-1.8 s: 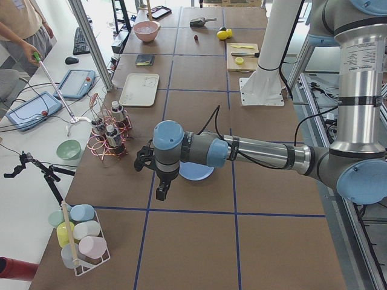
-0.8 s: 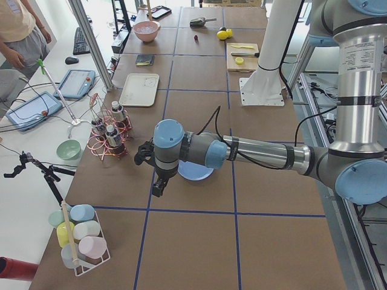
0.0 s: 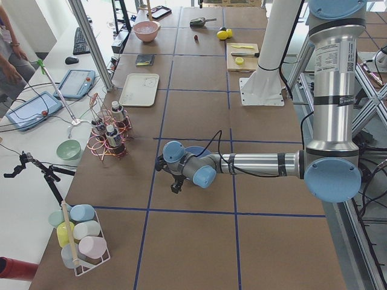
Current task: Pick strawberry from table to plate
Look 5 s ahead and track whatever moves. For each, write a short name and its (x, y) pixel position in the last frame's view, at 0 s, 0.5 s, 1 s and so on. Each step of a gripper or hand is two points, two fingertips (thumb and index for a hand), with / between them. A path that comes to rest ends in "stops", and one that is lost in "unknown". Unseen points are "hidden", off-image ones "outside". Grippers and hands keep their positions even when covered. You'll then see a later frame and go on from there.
blue plate: (196, 164) (196, 164) (193, 143) (190, 118) (191, 101) (196, 88) stops
human hand on the right: (20, 59)/(27, 60) (32, 60)/(37, 64) outside outside outside (25, 76)/(29, 79) outside outside outside outside outside
robot's left gripper: (179, 190)/(188, 174) (187, 186)/(195, 172) (190, 179)/(192, 175) (183, 144)/(183, 143) (191, 105)/(191, 104) (196, 97)/(196, 96) (197, 99)/(197, 98) (193, 101)/(193, 91) (191, 100)/(190, 88) (190, 100)/(190, 88) (183, 104)/(183, 92)
robot's right gripper: (201, 11)/(200, 8) (201, 11)/(200, 8) (201, 11)/(200, 8) (201, 11)/(200, 8) (202, 11)/(200, 9) (202, 11)/(200, 9) (201, 12)/(200, 9) (204, 18)/(202, 16) (201, 29)/(200, 24) (199, 35)/(199, 31) (198, 40)/(198, 34)

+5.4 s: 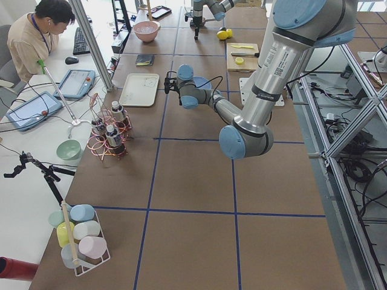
red strawberry: (196, 38) (195, 37) (194, 41) (195, 54) (198, 72) (200, 83) (199, 86) stops
robot's left gripper: (181, 104)/(181, 92) (179, 104)/(179, 92) (171, 117)/(173, 105) (166, 150)/(173, 137) (167, 168)/(176, 154) (167, 169)/(176, 155) (166, 169)/(176, 154) (166, 169)/(176, 154) (165, 168)/(175, 154) (165, 169)/(175, 154) (163, 181)/(175, 166)
robot's right gripper: (196, 42)/(197, 37) (196, 42)/(196, 40) (193, 41)/(194, 39) (193, 56)/(194, 55) (200, 78)/(201, 76) (199, 87)/(200, 85) (198, 90)/(200, 87) (198, 90)/(199, 88) (198, 91)/(199, 88) (195, 89)/(198, 84) (189, 59)/(194, 54)

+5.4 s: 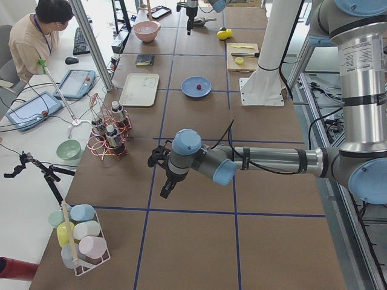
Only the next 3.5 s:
robot's left gripper: (165, 195)/(176, 178) (172, 199)/(182, 179) (176, 202)/(184, 182) (179, 204)/(187, 184) (174, 202)/(182, 182) (177, 204)/(185, 184) (172, 204)/(181, 184) (169, 206)/(178, 187)
robot's right gripper: (189, 38)/(191, 32) (195, 16)/(194, 11) (200, 13)/(199, 9) (200, 14)/(199, 9) (199, 14)/(198, 9) (197, 14)/(196, 9) stops

